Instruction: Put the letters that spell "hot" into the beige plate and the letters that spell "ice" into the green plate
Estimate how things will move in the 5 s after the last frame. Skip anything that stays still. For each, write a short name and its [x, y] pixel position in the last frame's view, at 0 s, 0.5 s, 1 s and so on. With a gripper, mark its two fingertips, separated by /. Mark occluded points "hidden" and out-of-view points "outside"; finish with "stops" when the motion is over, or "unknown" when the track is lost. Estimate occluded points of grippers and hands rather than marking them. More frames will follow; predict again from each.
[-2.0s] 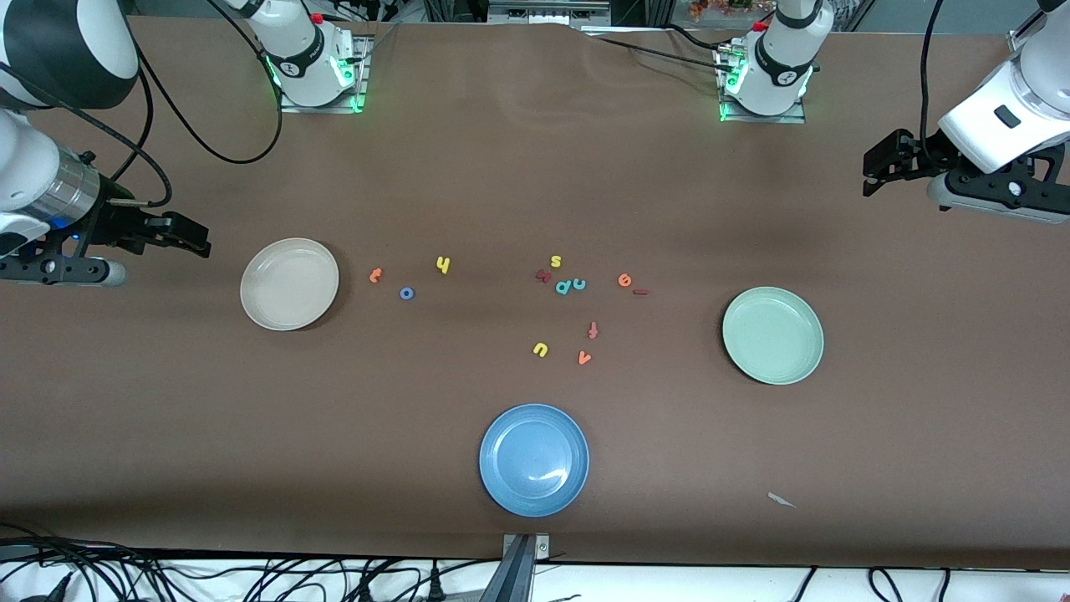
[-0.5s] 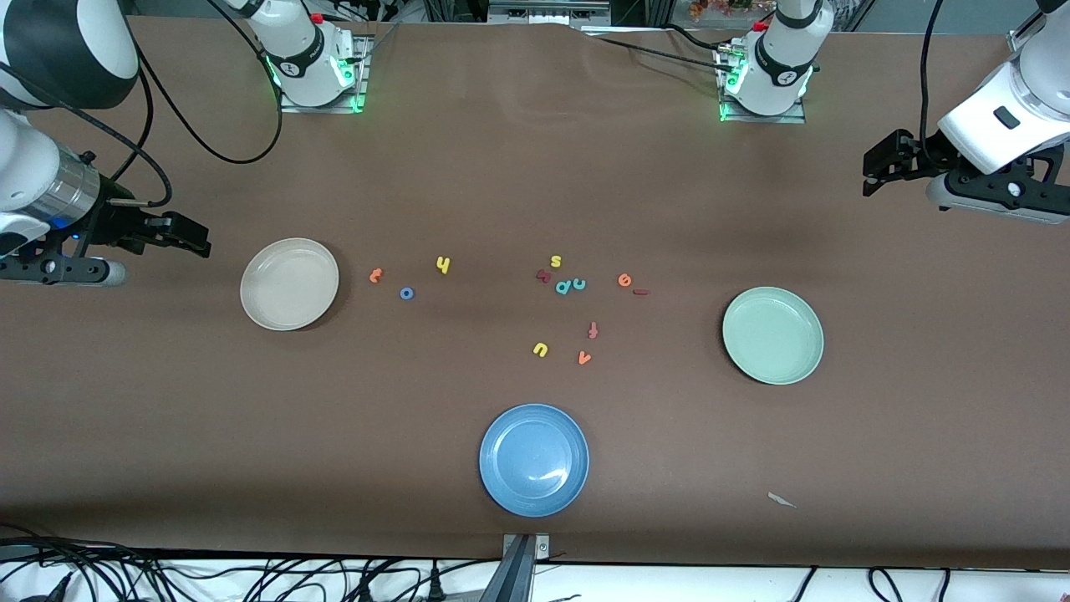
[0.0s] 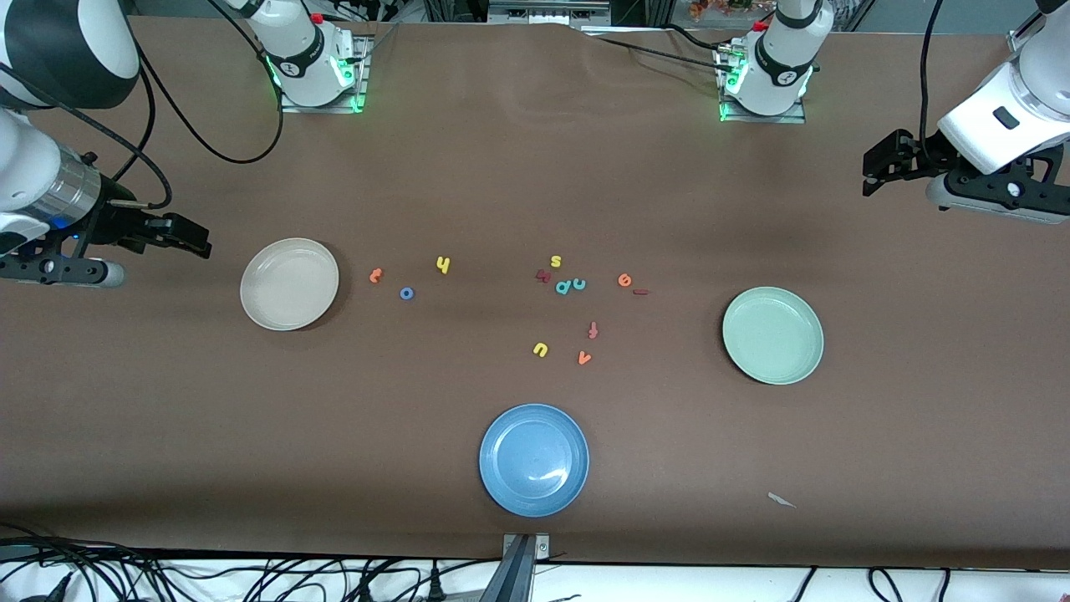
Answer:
robot's left gripper: [867, 188]/[937, 201] [857, 190]/[924, 203] [821, 202]/[882, 216] [760, 233]/[813, 251] [699, 257]/[747, 278] [621, 266]/[667, 276] [604, 272]/[645, 279] [609, 270]/[638, 273] [609, 275]/[636, 277] [620, 279]/[634, 280] [630, 277]/[643, 278]
robot's right gripper: [148, 249]/[207, 252] [164, 249]/[224, 252] [254, 265]/[309, 273] [324, 282]/[368, 294] [359, 271]/[388, 283] [367, 270]/[387, 278] [369, 271]/[387, 278] [374, 274]/[381, 277] [372, 278]/[376, 279] [359, 276]/[365, 279] [363, 273]/[382, 281]

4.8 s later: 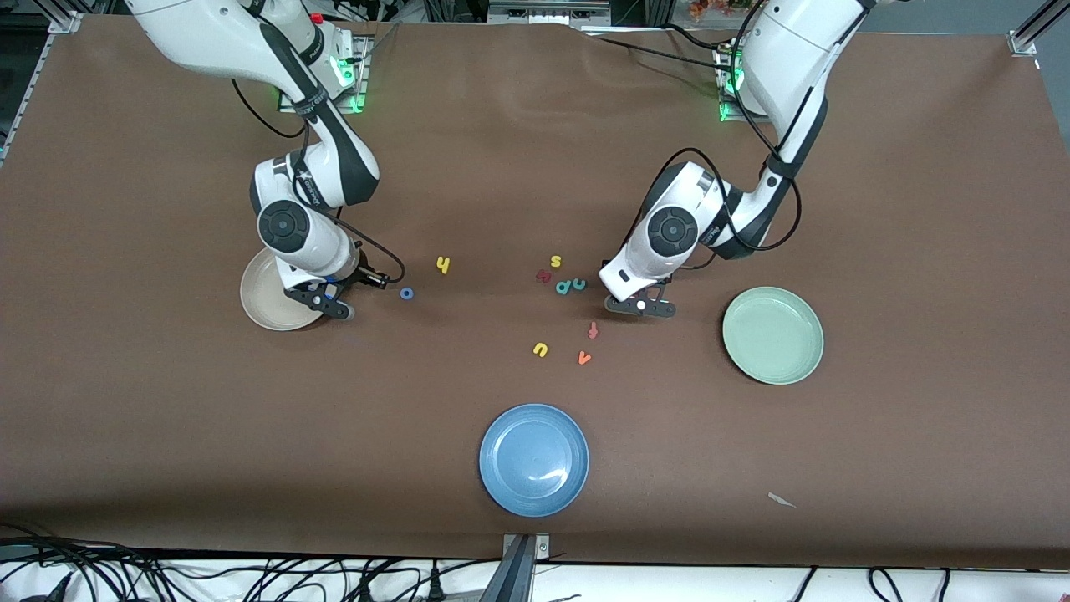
robot's left gripper: [622, 279]/[635, 281] [657, 283]/[671, 286] [714, 308]/[726, 316] [755, 323]/[764, 334] [748, 322]/[764, 343] [704, 300]/[726, 341] [652, 274]/[664, 315] [647, 279]/[654, 320] [636, 272]/[641, 312] [638, 274]/[642, 309] [640, 292]/[641, 297]
robot's right gripper: [364, 276]/[379, 283] [365, 272]/[384, 280] [368, 272]/[385, 279] [374, 275]/[382, 278] [365, 273]/[373, 276] [273, 270]/[282, 273] [265, 278]/[274, 279] [256, 280]/[295, 287] [344, 282]/[385, 295] [396, 291]/[423, 297] [396, 291]/[420, 296]

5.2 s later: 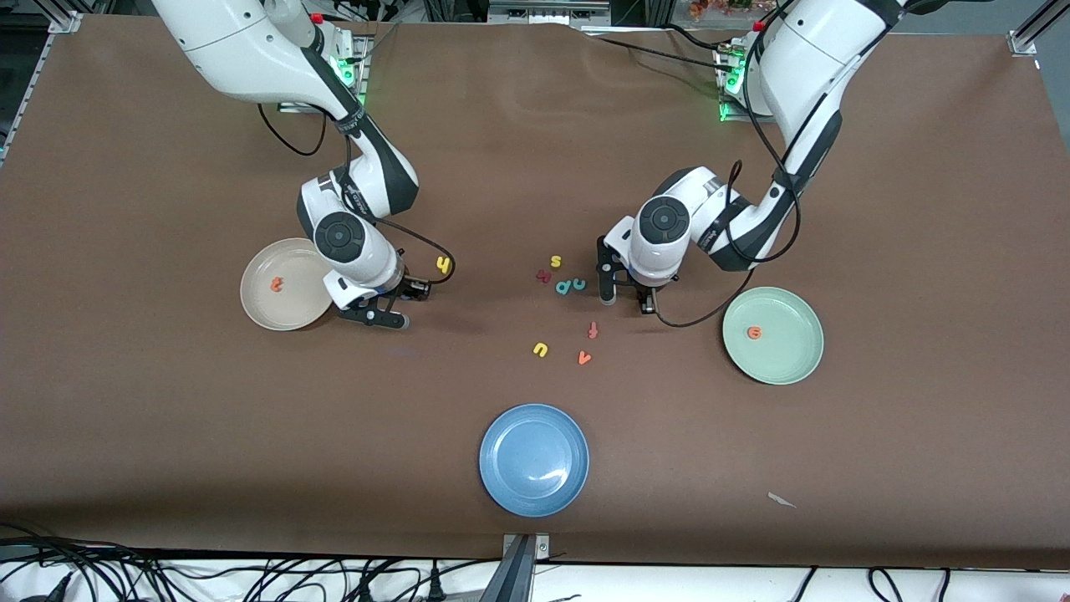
robot's left gripper: [642, 293]/[643, 297] [679, 298]/[680, 303] [711, 297]/[713, 302] [752, 302]/[754, 307] [784, 318]/[786, 322] [799, 319]/[801, 324] [801, 317]/[803, 321] [789, 320]/[795, 334] [754, 299]/[773, 340] [694, 286]/[720, 324] [621, 269]/[641, 308]
robot's right gripper: [397, 292]/[419, 296] [400, 292]/[416, 295] [402, 292]/[414, 295] [362, 292]/[375, 295] [286, 280]/[299, 282] [284, 275]/[301, 277] [290, 279]/[335, 279] [377, 270]/[421, 267] [419, 275]/[460, 271] [427, 269]/[459, 269] [425, 262]/[452, 265]

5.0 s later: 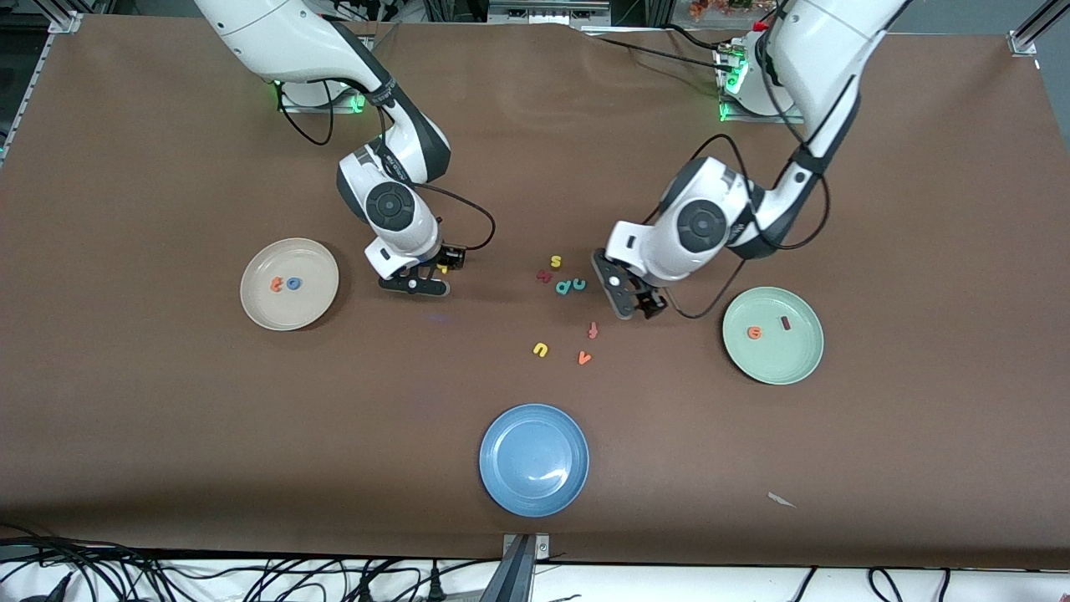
yellow letter h: [443, 264] [443, 264] [442, 266] [403, 261] hidden hidden hidden [318, 268] stops
robot's left gripper: [617, 266]/[636, 306] [591, 262]/[603, 301] [579, 262]/[589, 300] [574, 269]/[583, 300] [576, 281]/[578, 293] [588, 278]/[591, 289] [645, 285]/[650, 296] [731, 314]/[735, 326] [783, 346]/[787, 358] [783, 332]/[796, 367] [762, 306]/[781, 351]
robot's right gripper: [425, 261]/[452, 264] [429, 261]/[451, 263] [436, 261]/[447, 263] [409, 253]/[420, 255] [316, 256]/[329, 257] [306, 261]/[318, 261] [299, 265]/[324, 265] [252, 267]/[300, 271] [186, 253]/[241, 263] [150, 249]/[209, 261] [151, 252]/[210, 260]

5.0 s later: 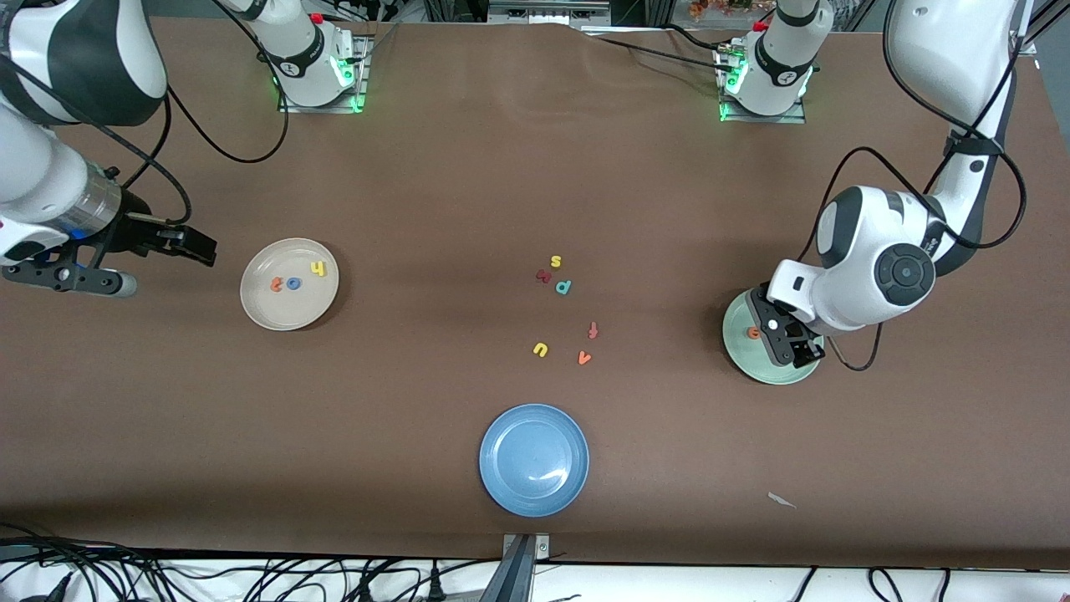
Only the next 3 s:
robot's left gripper: [763, 307]/[782, 352] [737, 278]/[771, 321] [747, 253]/[797, 282] [765, 231]/[825, 248] [805, 241]/[868, 254] [805, 233]/[872, 240] [837, 234]/[905, 236]
robot's right gripper: [151, 252]/[211, 260] [138, 255]/[198, 260] [141, 255]/[201, 259] [130, 246]/[191, 250] [127, 241]/[189, 245] [137, 242]/[197, 245] [137, 242]/[198, 245]

